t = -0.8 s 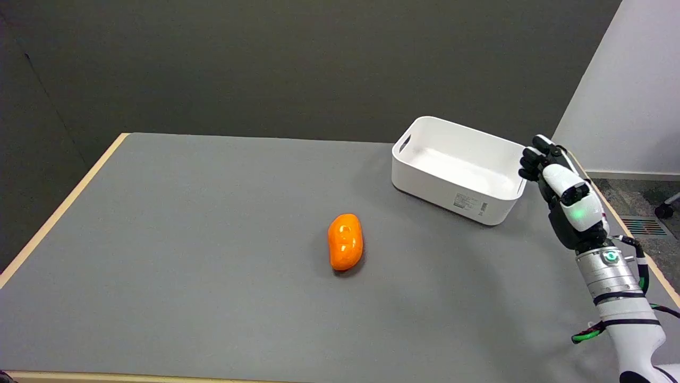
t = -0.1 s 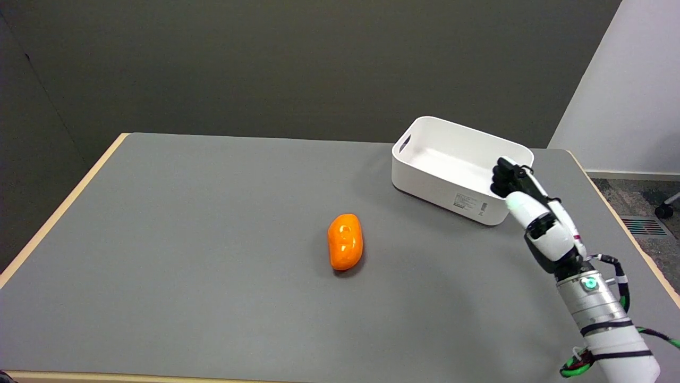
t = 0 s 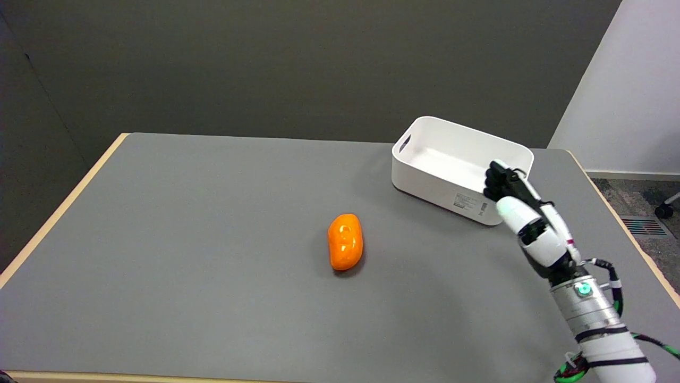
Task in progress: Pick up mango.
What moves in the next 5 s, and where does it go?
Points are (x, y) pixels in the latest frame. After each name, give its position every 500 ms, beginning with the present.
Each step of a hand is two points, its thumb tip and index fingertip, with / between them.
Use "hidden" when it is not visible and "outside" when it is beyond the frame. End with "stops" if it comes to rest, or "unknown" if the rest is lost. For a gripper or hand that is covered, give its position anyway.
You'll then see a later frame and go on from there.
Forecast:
white five-fingered robot hand: (501, 203)/(493, 164) (444, 217)/(443, 166) (407, 217)/(400, 153) (422, 211)/(404, 140) (449, 206)/(426, 136) (467, 205)/(443, 137) (466, 214)/(436, 149) (441, 233)/(401, 171) (420, 244)/(373, 191) (398, 254)/(345, 210) (387, 248)/(331, 210)

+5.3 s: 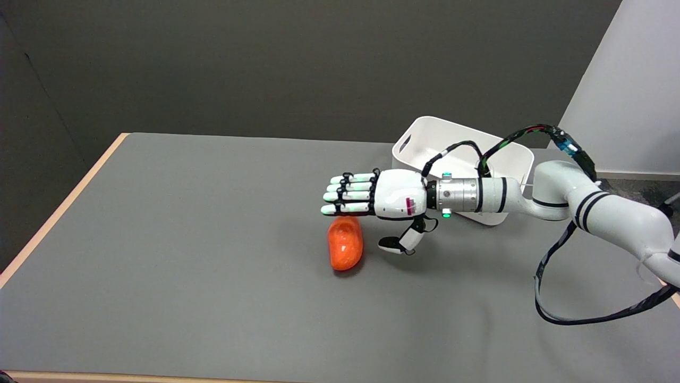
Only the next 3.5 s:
orange mango: (345, 242) (345, 242) (345, 242) (345, 242) (346, 241) (347, 240) (352, 236) (360, 190)
white five-fingered robot hand: (380, 244)/(323, 211) (379, 253)/(319, 226) (373, 253)/(311, 234) (368, 257)/(309, 248) (364, 259)/(313, 253) (360, 262)/(319, 252) (361, 260)/(323, 246) (369, 221)/(330, 190)

